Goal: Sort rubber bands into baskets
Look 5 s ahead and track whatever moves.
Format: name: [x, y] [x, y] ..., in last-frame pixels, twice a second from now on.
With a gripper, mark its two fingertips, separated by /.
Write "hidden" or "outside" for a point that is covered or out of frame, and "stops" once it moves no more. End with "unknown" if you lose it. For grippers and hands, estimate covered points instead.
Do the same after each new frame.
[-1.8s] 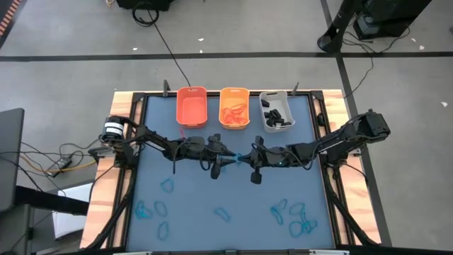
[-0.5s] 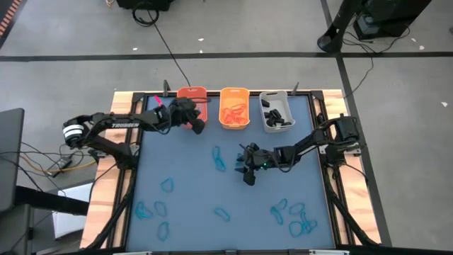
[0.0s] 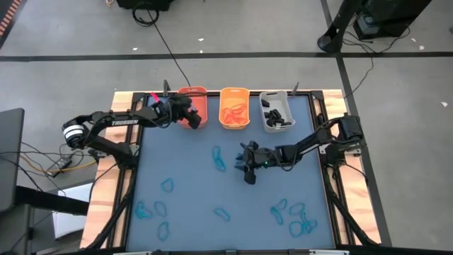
blue rubber band: [240, 160] [242, 157] [242, 158] [232, 160] [229, 159] [230, 159] [229, 158] [215, 140] [200, 121] [193, 113] hidden
robot's left gripper: [191, 106]/[198, 111] [199, 111]/[204, 117] [219, 140]/[219, 150] [225, 149]/[225, 159] [228, 153]/[227, 162] [228, 156]/[228, 158] [228, 156]/[228, 156] [221, 136]/[221, 136] [200, 115]/[200, 115] [190, 108]/[193, 111] [191, 114]/[195, 120]
robot's right gripper: [234, 167]/[236, 159] [240, 165]/[242, 155] [239, 160]/[240, 159] [228, 161]/[228, 161] [226, 160]/[226, 160] [226, 160]/[226, 159] [225, 160]/[225, 159] [231, 156]/[233, 150] [235, 161]/[238, 154] [232, 166]/[235, 159] [231, 168]/[233, 161]

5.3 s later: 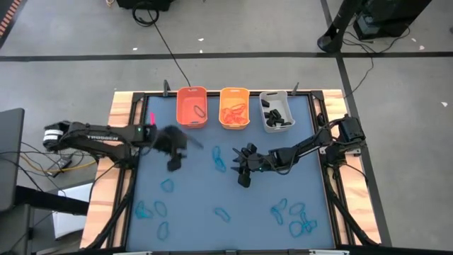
blue rubber band: [167, 186] [167, 186] [167, 186] hidden [185, 156] hidden hidden [188, 108] hidden hidden [188, 108]
robot's left gripper: [186, 150]/[187, 157] [172, 171]/[172, 179] [169, 174]/[169, 181] [172, 181]/[172, 181] [189, 152]/[189, 152] [194, 111]/[194, 111] [187, 102]/[190, 105] [185, 99]/[191, 104] [189, 110]/[194, 117] [194, 108]/[199, 114] [194, 110]/[199, 117]

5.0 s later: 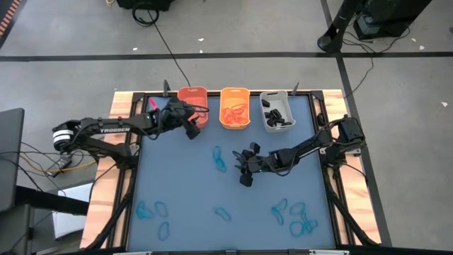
robot's left gripper: [194, 110]/[199, 117] [193, 109]/[197, 116] [190, 124]/[194, 130] [169, 171]/[171, 176] [156, 197]/[159, 202] [147, 210]/[151, 214] [143, 210]/[146, 215] [151, 211]/[151, 212] [172, 199]/[172, 199] [185, 172]/[186, 172] [188, 135]/[188, 135]
robot's right gripper: [235, 166]/[237, 160] [235, 164]/[237, 158] [237, 168]/[238, 161] [238, 177]/[238, 171] [240, 186]/[239, 179] [238, 189]/[238, 182] [237, 190]/[237, 182] [237, 190]/[236, 183] [236, 190]/[236, 183] [236, 190]/[236, 183] [241, 192]/[241, 185]

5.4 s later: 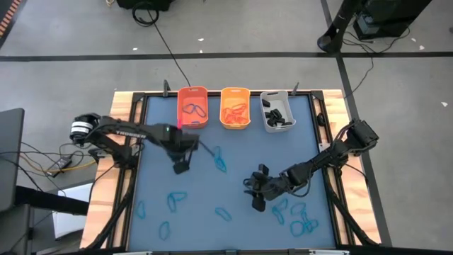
blue rubber band: [178, 196] hidden hidden hidden hidden hidden hidden hidden hidden [189, 108] [189, 108]
robot's left gripper: [180, 157]/[180, 157] [182, 190]/[182, 191] [178, 191]/[179, 193] [175, 190]/[176, 195] [185, 187]/[185, 187] [195, 147]/[195, 147] [194, 100]/[194, 100] [185, 91]/[190, 97] [191, 110]/[195, 117] [181, 145]/[185, 152] [165, 175]/[169, 181]
robot's right gripper: [244, 192]/[245, 185] [249, 188]/[251, 182] stops

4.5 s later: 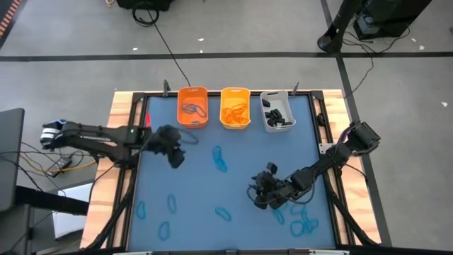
blue rubber band: [141, 210] [141, 210] [141, 210] hidden hidden hidden hidden [165, 195] hidden hidden [193, 109]
robot's left gripper: [181, 145]/[185, 152] [165, 175]/[169, 181] [155, 191]/[159, 197] [143, 206]/[150, 212] [142, 207]/[147, 211] [147, 210]/[147, 210] [162, 202]/[162, 202] [169, 188]/[169, 188] [174, 157]/[174, 157] [187, 126]/[187, 126] [191, 105]/[191, 105]
robot's right gripper: [249, 186]/[252, 179] [249, 186]/[251, 179] [250, 187]/[252, 180] [250, 189]/[252, 182] [250, 189]/[252, 182] [252, 194]/[252, 187] [252, 194]/[253, 187] [251, 194]/[252, 187] [248, 194]/[250, 187] [247, 188]/[250, 182] [243, 174]/[247, 169]

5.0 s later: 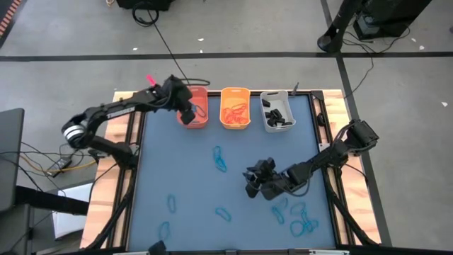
blue rubber band: [222, 214] [222, 214] [222, 214] [222, 214] [222, 214] [222, 214] [223, 208] [224, 200] [225, 192] [217, 165] [209, 139]
robot's left gripper: [191, 105]/[191, 105] [191, 101]/[195, 106] [195, 113]/[198, 120] [200, 150]/[201, 158] [198, 165]/[198, 173] [205, 175]/[205, 184] [213, 188]/[211, 197] [223, 192]/[221, 201] [223, 189]/[223, 192] [222, 177]/[222, 177] [211, 140]/[212, 140]
robot's right gripper: [243, 174]/[247, 169] [244, 175]/[248, 170] [243, 186]/[246, 180] [230, 198]/[232, 192] [219, 212]/[221, 205] [221, 213]/[221, 212] [223, 202]/[223, 202] [224, 193]/[224, 193] [224, 192]/[224, 192] [228, 190]/[230, 186] [236, 186]/[242, 177]

